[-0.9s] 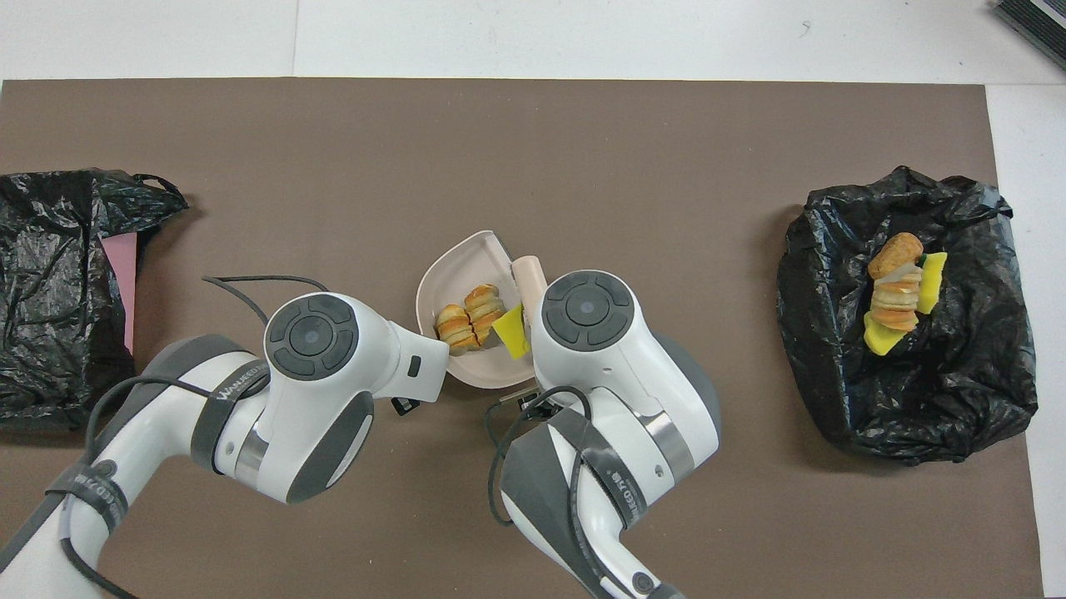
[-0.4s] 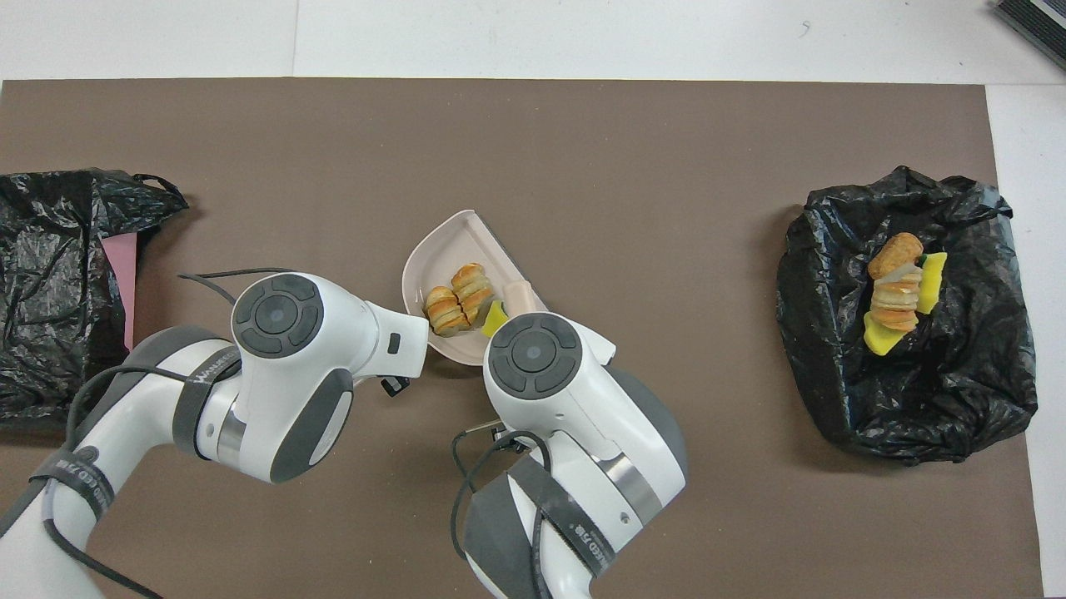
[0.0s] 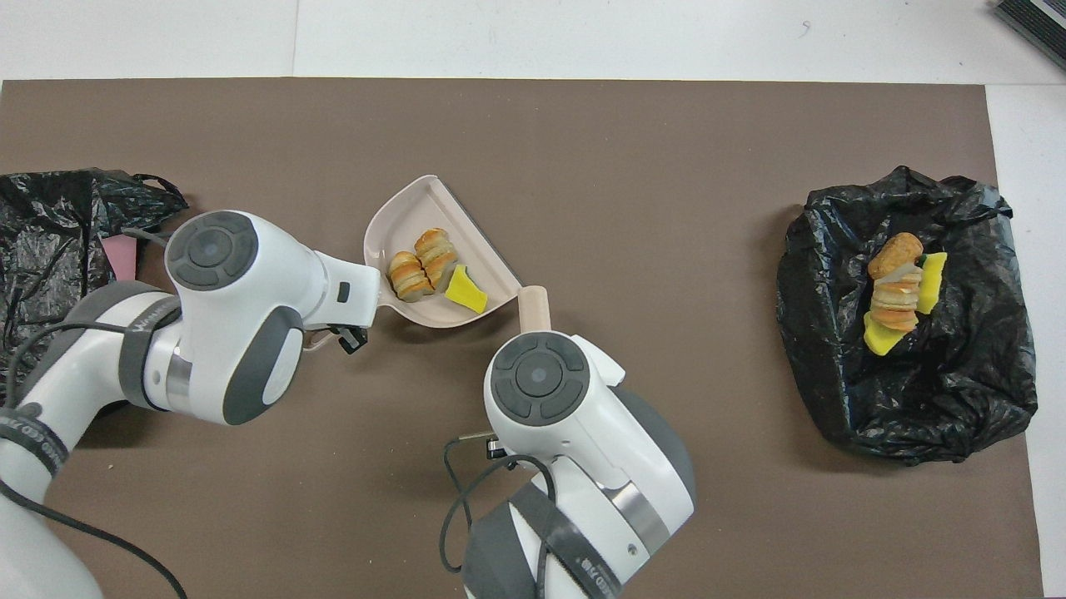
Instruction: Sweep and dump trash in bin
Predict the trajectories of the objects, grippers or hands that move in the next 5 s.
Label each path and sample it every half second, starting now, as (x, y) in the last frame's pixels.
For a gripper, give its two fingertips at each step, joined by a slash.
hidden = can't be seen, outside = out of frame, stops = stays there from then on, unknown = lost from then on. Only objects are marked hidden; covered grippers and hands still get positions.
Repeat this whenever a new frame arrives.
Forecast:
beige dustpan: (425, 261) (347, 237) (242, 231) (114, 260) (35, 294) (5, 291) (3, 238) hidden (23, 223) (72, 217) (191, 217)
beige hand brush: (538, 391) (513, 463) (499, 505) stops
small croissant: (408, 276) (333, 254) (229, 248) (91, 272) (13, 293) hidden (6, 282) (27, 294) (33, 298) (33, 298) hidden
small croissant: (436, 256) (365, 233) (265, 227) (134, 255) (60, 280) hidden (35, 285) (65, 289) stops
yellow wedge: (465, 291) (390, 269) (282, 269) (134, 306) (50, 336) hidden (23, 347) stops
robot's left gripper: (354, 322)/(342, 306) (271, 292)/(260, 275) (133, 286)/(125, 266) outside outside outside outside outside outside outside (108, 308)/(84, 297)
robot's right gripper: (560, 449)/(541, 451) (507, 542)/(488, 543) (513, 559)/(496, 561) (518, 542)/(487, 541) (574, 431)/(517, 422) (710, 287)/(641, 268) (840, 273)/(756, 255) (902, 307)/(807, 286) (934, 304)/(836, 278) (930, 311)/(833, 285) (947, 295)/(849, 283)

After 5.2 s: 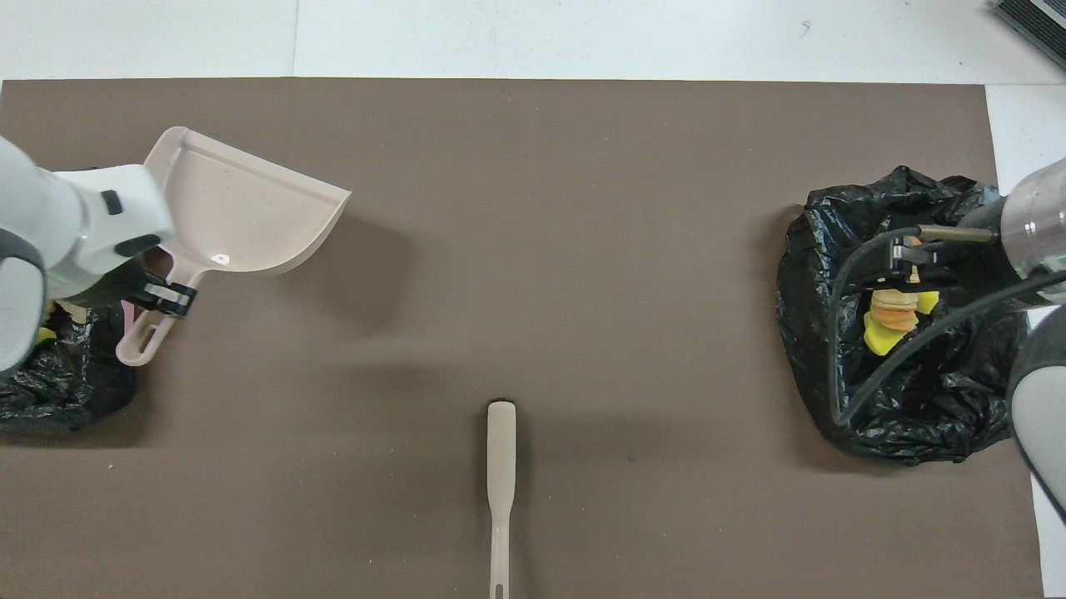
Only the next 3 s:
beige dustpan: (237, 218) (368, 220) (468, 229) (500, 245) stops
robot's left gripper: (179, 307)/(154, 299) (357, 303)/(333, 302) (473, 302)/(452, 302) (512, 317)/(490, 318) (458, 258)/(394, 270) (311, 222)/(243, 231) (168, 241)/(92, 245)

